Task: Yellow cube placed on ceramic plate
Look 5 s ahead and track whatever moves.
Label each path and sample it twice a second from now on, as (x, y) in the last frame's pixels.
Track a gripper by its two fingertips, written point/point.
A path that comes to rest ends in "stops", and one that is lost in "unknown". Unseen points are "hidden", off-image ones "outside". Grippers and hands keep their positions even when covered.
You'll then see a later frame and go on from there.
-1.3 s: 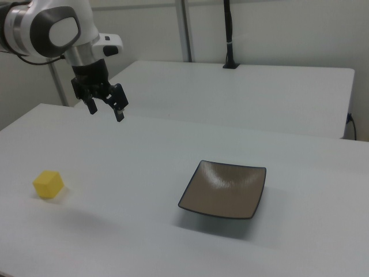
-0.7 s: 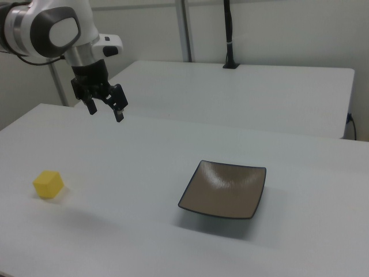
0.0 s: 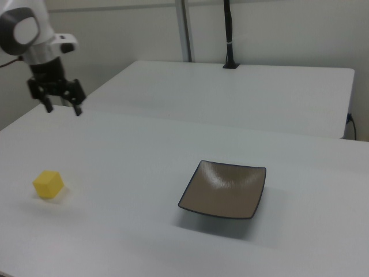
yellow cube: (48, 184) (48, 184) (48, 184) (48, 184) (48, 184) (48, 184) (48, 184) (49, 184) (50, 183) (57, 163) (66, 136)
gripper: (80, 115)/(53, 112) (34, 119)/(8, 116) (29, 139)/(5, 135) (42, 157)/(19, 154) (49, 169)/(28, 166) (54, 176)/(32, 174) (56, 182)/(35, 179) (58, 185)/(38, 184) (56, 187)/(43, 186) (62, 169)/(49, 169) (76, 139)/(59, 139)

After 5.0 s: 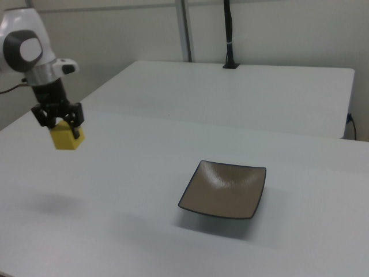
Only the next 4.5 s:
yellow cube: (67, 134) (109, 138) (152, 142) (190, 147) (207, 163) (214, 173) (221, 183) stops
gripper: (77, 138)/(60, 138) (113, 132)/(94, 133) (159, 137)/(139, 138) (203, 150)/(184, 152) (218, 165)/(199, 167) (226, 179)/(207, 181) (233, 186)/(212, 187) (237, 169)/(208, 170) (200, 129)/(171, 125) (149, 110)/(124, 102)

